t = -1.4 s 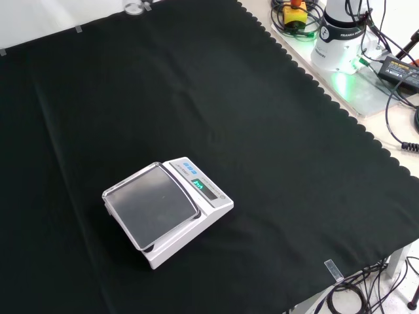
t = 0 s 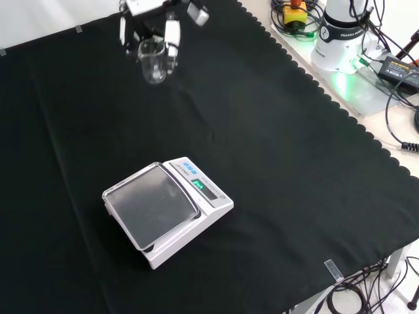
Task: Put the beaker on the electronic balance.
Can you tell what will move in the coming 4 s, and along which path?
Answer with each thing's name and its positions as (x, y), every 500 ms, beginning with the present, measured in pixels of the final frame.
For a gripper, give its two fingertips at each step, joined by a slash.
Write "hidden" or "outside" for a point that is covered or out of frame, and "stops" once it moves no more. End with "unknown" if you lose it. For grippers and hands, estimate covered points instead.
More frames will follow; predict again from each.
clear glass beaker: (153, 61) (137, 103) (131, 143) (139, 171) (144, 184) (144, 191) (144, 192) (145, 191) (140, 198)
robot gripper: (136, 58)/(168, 67) (119, 99)/(154, 109) (114, 139)/(149, 148) (123, 169)/(156, 176) (127, 182)/(160, 188) (128, 190)/(160, 195) (128, 191)/(160, 196) (129, 191)/(162, 196) (94, 184)/(147, 186)

